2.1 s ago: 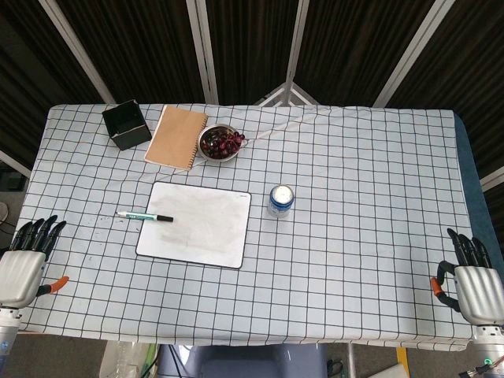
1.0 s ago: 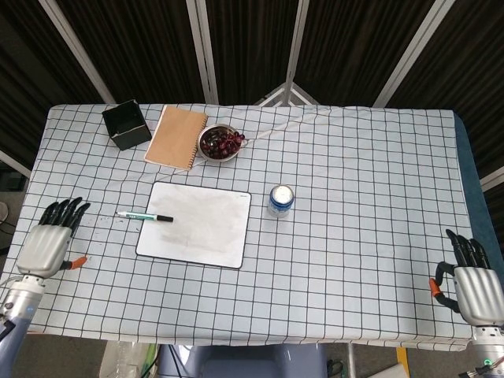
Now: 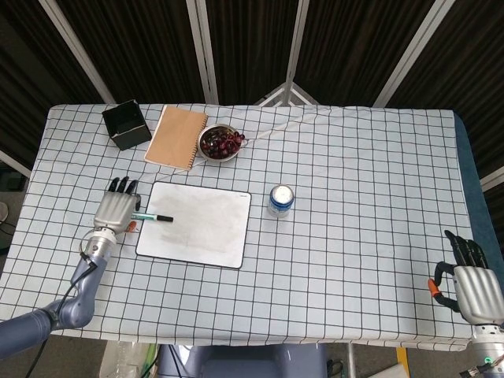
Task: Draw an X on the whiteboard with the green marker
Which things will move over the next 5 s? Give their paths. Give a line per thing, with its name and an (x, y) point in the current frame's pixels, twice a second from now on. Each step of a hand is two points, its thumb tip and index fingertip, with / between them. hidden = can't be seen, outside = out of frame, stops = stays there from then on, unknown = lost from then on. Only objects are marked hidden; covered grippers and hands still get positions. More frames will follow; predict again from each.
green marker with black cap: (145, 217) (145, 217) (149, 212) (169, 204) (198, 206) (216, 216) (222, 223) (221, 221) (208, 211) (200, 191) (214, 199)
left robot hand: (135, 222)/(138, 209) (146, 221)/(150, 211) (153, 216)/(155, 209) (173, 208)/(173, 200) (200, 210)/(199, 202) (217, 220)/(216, 213) (224, 227)/(223, 219) (222, 225)/(222, 218) (209, 215)/(209, 208) (201, 195)/(200, 188) (215, 204)/(213, 196)

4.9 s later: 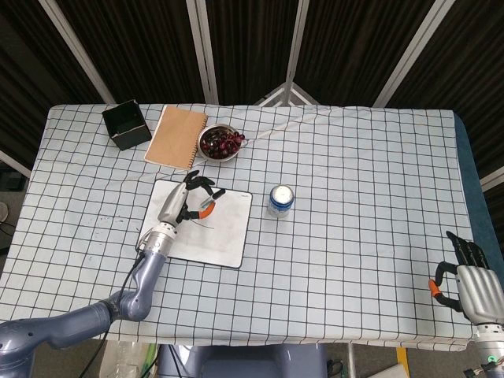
green marker with black cap: (213, 198) (219, 204) (220, 206) (220, 209) (208, 215) (193, 213) (204, 198) (217, 207) (221, 209) stops
left robot hand: (213, 202)/(212, 195) (221, 208)/(219, 200) (223, 209)/(220, 202) (223, 212)/(220, 205) (209, 219)/(208, 212) (194, 217)/(192, 209) (206, 202)/(204, 194) (219, 210)/(216, 203) (223, 212)/(221, 205) stops

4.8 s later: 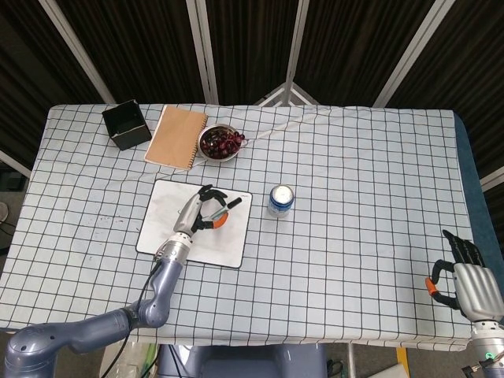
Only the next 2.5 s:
green marker with black cap: (224, 209) (223, 207) (221, 195) (199, 192) (171, 197) (154, 202)
left robot hand: (227, 213)/(224, 206) (226, 211)/(223, 204) (224, 199)/(222, 192) (201, 195)/(201, 188) (173, 201)/(174, 194) (155, 205)/(157, 198)

